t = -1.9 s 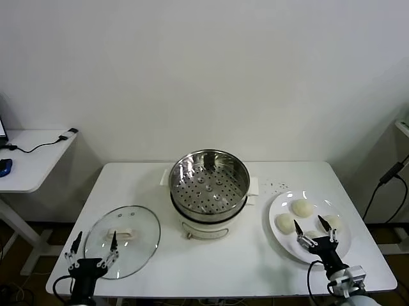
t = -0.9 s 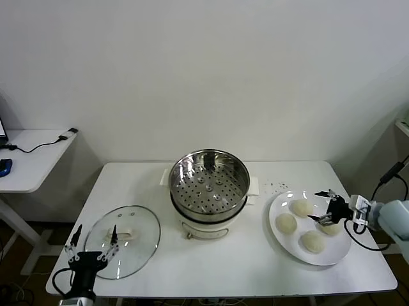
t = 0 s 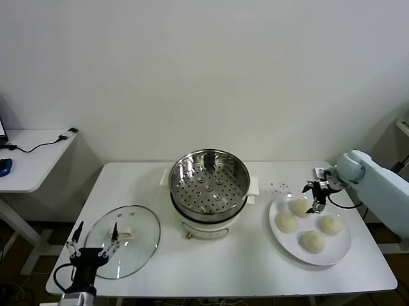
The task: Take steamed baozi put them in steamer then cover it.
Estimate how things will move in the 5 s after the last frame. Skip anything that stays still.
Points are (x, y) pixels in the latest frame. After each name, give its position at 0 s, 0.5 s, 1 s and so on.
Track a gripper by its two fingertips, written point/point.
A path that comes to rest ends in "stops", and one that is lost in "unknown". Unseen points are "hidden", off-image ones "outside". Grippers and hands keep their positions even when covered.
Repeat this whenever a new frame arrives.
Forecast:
white baozi: (302, 208) (302, 208) (300, 207) (289, 190) (253, 159) (221, 151) (209, 167) (209, 172) stops
robot's left gripper: (82, 222)/(115, 223) (81, 223)/(113, 223) (80, 223)/(113, 224) (81, 223)/(114, 224) (81, 225)/(114, 225) (82, 225)/(115, 226) (83, 226)/(115, 228) (84, 227)/(116, 228) (84, 226)/(117, 228) (86, 227)/(119, 229) (87, 230)/(119, 232)
robot's right gripper: (303, 195)/(306, 216) (303, 200)/(307, 219) (301, 200)/(305, 216) (283, 171)/(292, 186) (239, 139)/(256, 148) (204, 153)/(222, 154) (200, 170)/(218, 169) (199, 169)/(221, 168) (218, 146)/(241, 152) (270, 157)/(281, 178) (289, 200)/(294, 222)

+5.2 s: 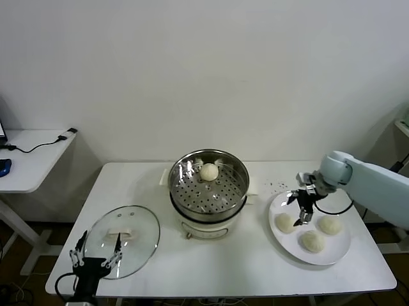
white baozi: (286, 223) (286, 223) (286, 217) (282, 200) (249, 191) (215, 182) (195, 179) (194, 183) (192, 188) stops
robot's right gripper: (289, 209)/(295, 231) (285, 214)/(289, 235) (285, 213)/(288, 230) (285, 172)/(288, 189) (241, 140)/(244, 157) (203, 160)/(206, 178) (192, 180)/(195, 198) (192, 178)/(196, 199) (228, 157)/(234, 178) (279, 180)/(286, 203) (307, 219)/(316, 242)

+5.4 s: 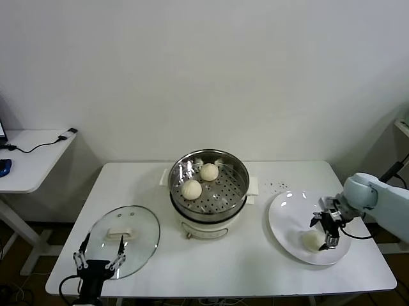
white baozi: (313, 241) (313, 241) (308, 222) (272, 162) (240, 179) (214, 195) (212, 203) stops
robot's right gripper: (312, 228)/(320, 252) (310, 232)/(317, 253) (301, 209)/(311, 226) (256, 154)/(274, 164) (212, 172)/(233, 174) (203, 201)/(224, 200) (202, 207)/(227, 205) (208, 185)/(234, 188) (255, 158)/(272, 176) (311, 188)/(319, 211) (334, 209)/(341, 232)

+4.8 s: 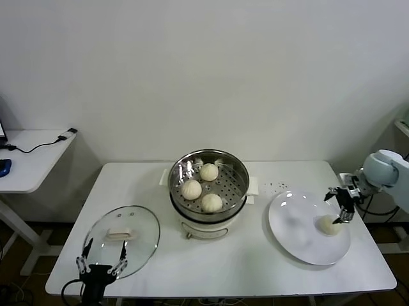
white baozi: (330, 224) (330, 223) (329, 222) (328, 221) (288, 187) (247, 153) (231, 171) (228, 183) (229, 186) stops
robot's left gripper: (92, 239)/(124, 241) (91, 242)/(123, 244) (91, 242)/(122, 245) (91, 242)/(122, 245) (98, 239)/(129, 242) (107, 238)/(137, 242) (105, 238)/(136, 242) (106, 239)/(137, 243) (105, 240)/(135, 243) (105, 237)/(136, 241) (101, 230)/(132, 234)
robot's right gripper: (329, 204)/(336, 227) (334, 214)/(341, 236) (329, 217)/(335, 236) (325, 213)/(330, 231) (290, 165)/(293, 181) (247, 149)/(249, 165) (230, 166)/(233, 182) (229, 178)/(233, 194) (228, 174)/(232, 194) (230, 158)/(233, 178) (235, 138)/(229, 159)

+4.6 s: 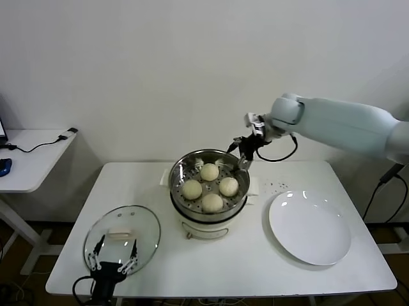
glass lid with white handle: (122, 242) (122, 242) (122, 242) (122, 242) (122, 242) (122, 242) (122, 242) (121, 241) (113, 228) (104, 212) (115, 193)
robot's left gripper: (105, 236)/(135, 239) (100, 229)/(131, 233) (91, 222)/(120, 233) (108, 227)/(116, 245) (116, 224)/(122, 240) (114, 216)/(120, 231) (116, 213)/(122, 226) (119, 217)/(121, 222) (113, 215)/(114, 217) (94, 195)/(95, 197) (109, 164)/(110, 166)
robot's right gripper: (229, 153)/(231, 175) (240, 136)/(231, 156) (265, 144)/(248, 157) (290, 168)/(271, 176) (300, 184)/(280, 191) (304, 191)/(283, 198) (306, 197)/(286, 205) (306, 200)/(286, 208) (307, 199)/(287, 207) (307, 198)/(287, 205) (305, 195)/(285, 203)

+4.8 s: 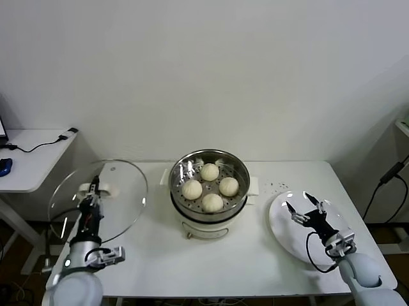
glass lid with white handle: (98, 203) (141, 178) (175, 174) (207, 177) (211, 180) stops
robot's left gripper: (95, 178)/(96, 179) (138, 150)/(138, 152) (185, 146)/(186, 148) (206, 152)/(206, 153) (211, 154)/(211, 156) (210, 157)/(210, 158) (211, 158)/(211, 160) (209, 158)/(210, 164) (208, 154)/(211, 171) (184, 163)/(192, 182) (137, 178)/(160, 192)
robot's right gripper: (305, 196)/(285, 204) (307, 196)/(287, 203) (313, 194)/(292, 202) (313, 195)/(293, 202) (314, 197)/(293, 204) (314, 197)/(294, 204) (314, 198)/(294, 205) (315, 198)/(294, 205) (315, 197)/(295, 205) (314, 195)/(294, 203) (311, 191)/(290, 199)

